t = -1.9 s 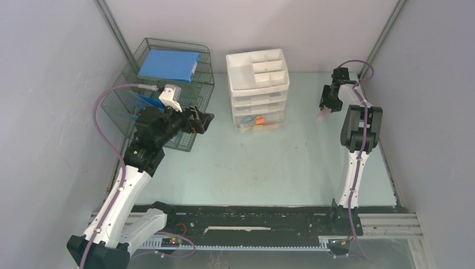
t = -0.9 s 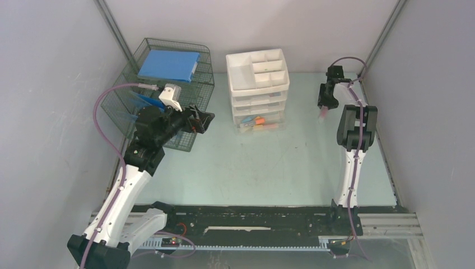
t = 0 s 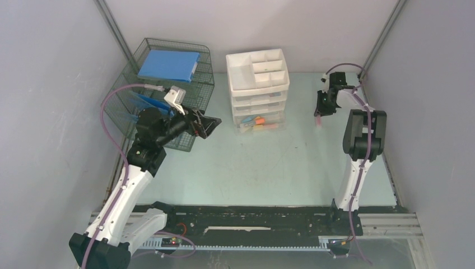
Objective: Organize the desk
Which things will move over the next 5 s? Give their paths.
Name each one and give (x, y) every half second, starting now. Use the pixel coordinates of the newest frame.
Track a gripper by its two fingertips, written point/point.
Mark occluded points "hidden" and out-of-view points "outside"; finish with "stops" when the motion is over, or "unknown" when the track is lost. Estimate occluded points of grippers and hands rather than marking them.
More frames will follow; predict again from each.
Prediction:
pink highlighter: (318, 120) (314, 120) (310, 121) (309, 120) (308, 120) (307, 119) (306, 119) (297, 121) (278, 123) (265, 122) hidden
robot's left gripper: (205, 112)/(220, 119) (218, 116)/(229, 127) (249, 138)/(258, 149) (271, 134)/(289, 136) (288, 128)/(308, 128) (297, 128)/(311, 129) (307, 128)/(307, 128) (300, 130)/(300, 130) (277, 132)/(278, 132) (264, 131)/(264, 131) (257, 132)/(257, 132)
robot's right gripper: (316, 115)/(320, 115) (314, 112)/(317, 112) (309, 116)/(312, 117) (308, 115)/(310, 116) (307, 115)/(309, 116) (306, 115)/(308, 116) (306, 116)/(308, 116) (302, 118)/(305, 118) stops

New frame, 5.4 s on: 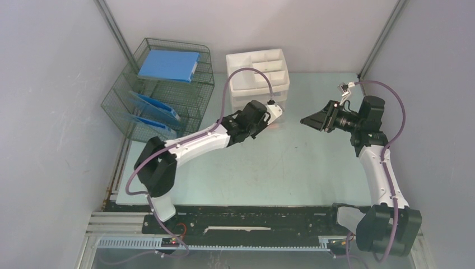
clear plastic drawer: (260, 122) (260, 122) (260, 122) (260, 122) (260, 122) (260, 122) (260, 122) (260, 122) (259, 119) (258, 114) (255, 111)
robot's left gripper: (256, 125)/(256, 125) (250, 118)/(254, 124) (245, 111)/(252, 122) (233, 108)/(250, 120) (225, 107)/(246, 116) (230, 118)/(247, 125) (243, 130)/(257, 136) (254, 133)/(256, 134) (251, 134)/(251, 134) (245, 121)/(249, 130) (243, 112)/(248, 123)

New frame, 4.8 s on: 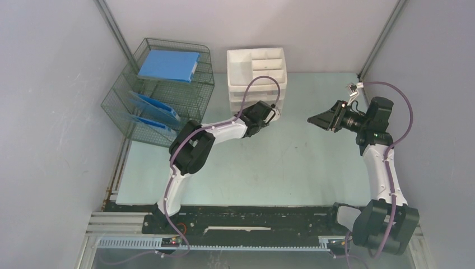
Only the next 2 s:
robot's left gripper: (243, 112)/(248, 123) (242, 115)/(249, 126) (229, 91)/(249, 103) (192, 81)/(210, 84) (174, 96)/(191, 99)
robot's right gripper: (309, 118)/(312, 118) (309, 119)/(313, 118) (317, 124)/(322, 120) (329, 120)/(349, 106) (337, 102)/(361, 93)

